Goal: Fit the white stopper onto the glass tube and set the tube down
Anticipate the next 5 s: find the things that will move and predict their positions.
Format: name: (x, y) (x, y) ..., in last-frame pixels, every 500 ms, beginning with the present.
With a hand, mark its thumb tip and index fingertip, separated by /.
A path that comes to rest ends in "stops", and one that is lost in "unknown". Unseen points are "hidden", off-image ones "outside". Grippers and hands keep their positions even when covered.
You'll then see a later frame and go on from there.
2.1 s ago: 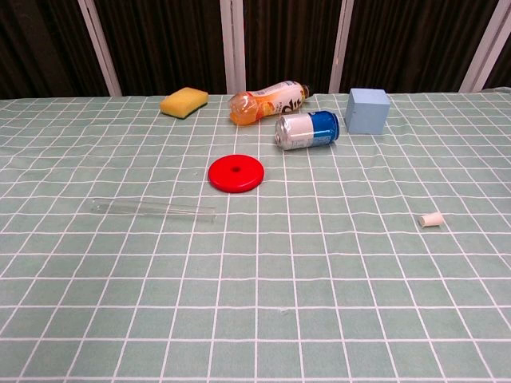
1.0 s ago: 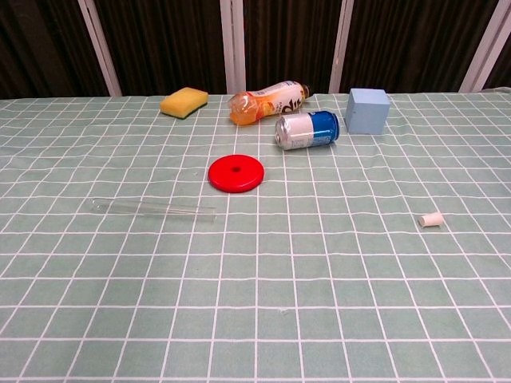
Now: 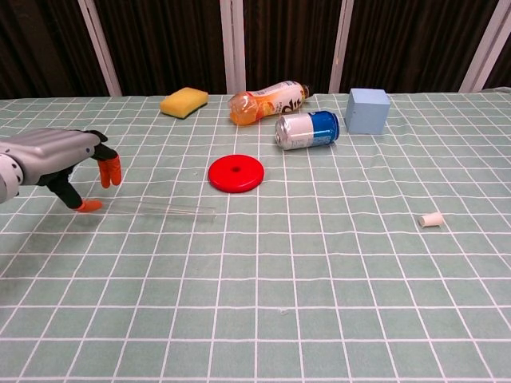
clear glass tube: (154, 210) (154, 210) (157, 211) (160, 208) (170, 190) (170, 143) (162, 101) (161, 90) (159, 83) (158, 78) (156, 78)
left robot hand: (101, 205)/(105, 187) (121, 208)/(123, 197) (133, 214)/(133, 202) (139, 211)/(138, 201) (148, 195)/(144, 189) (146, 151)/(144, 146) (136, 110)/(136, 107) (134, 99)/(135, 97) (131, 92)/(132, 89) (130, 88)/(131, 85) (127, 87)/(129, 85)
right robot hand: outside outside outside outside outside outside outside (468, 213)/(453, 181) (446, 221)/(436, 195) (439, 222)/(431, 202) (437, 225)/(432, 208)

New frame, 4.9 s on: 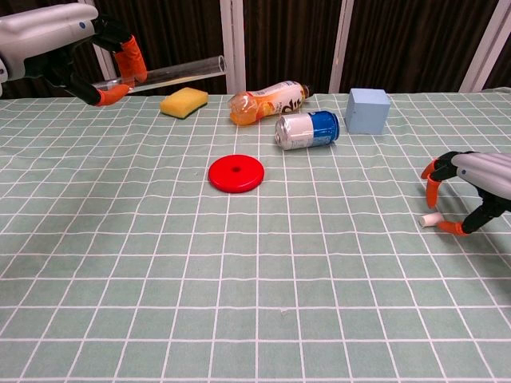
clear glass tube: (157, 77) (154, 81) (152, 82) (176, 88) (213, 105) (222, 113) (228, 119) (235, 119) (246, 124) (252, 127) (255, 128)
white stopper: (431, 219) (431, 219) (431, 216) (461, 140) (461, 63) (419, 62) (382, 68) (353, 79) (344, 81) (334, 84) (324, 87)
left robot hand: (128, 87)/(129, 85) (126, 89)/(128, 86) (124, 92)/(125, 89) (150, 102)/(150, 100) (190, 122)/(188, 120) (201, 130)/(197, 127) (208, 135)/(203, 132) (214, 135)/(210, 132) (225, 141)/(220, 139) (232, 142)/(227, 141) (236, 144)/(229, 142)
right robot hand: (438, 224)/(431, 207) (437, 226)/(434, 211) (437, 223)/(434, 208) (465, 148)/(465, 132) (465, 72)/(466, 53) (425, 71)/(423, 51) (389, 76)/(386, 56) (360, 86)/(356, 68) (350, 88)/(348, 70) (340, 91)/(337, 73) (331, 95)/(328, 77)

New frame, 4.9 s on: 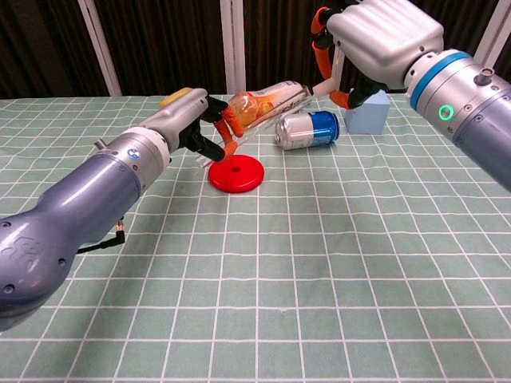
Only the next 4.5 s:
clear glass tube: (255, 128) (255, 128) (255, 130) (255, 132) (255, 132) (250, 125) (241, 135) (224, 203) (214, 227) (213, 227)
white stopper: (324, 88) (325, 86) (321, 92) (316, 95) (312, 97) (306, 92) (301, 112) (286, 203) (279, 230) (279, 230)
left robot hand: (236, 144)/(229, 142) (236, 144)/(230, 143) (237, 146)/(230, 144) (237, 147)/(231, 146) (237, 146)/(231, 145) (229, 140)/(224, 138) (219, 147)/(214, 144) (198, 206)/(195, 202) (177, 235)/(185, 203) (57, 180)/(67, 105)
right robot hand: (331, 96)/(327, 77) (331, 93)/(328, 76) (328, 99)/(325, 81) (323, 102)/(320, 85) (320, 104)/(315, 86) (328, 101)/(304, 48) (345, 85)/(312, 4) (366, 65)/(345, 0) (386, 71)/(363, 0) outside

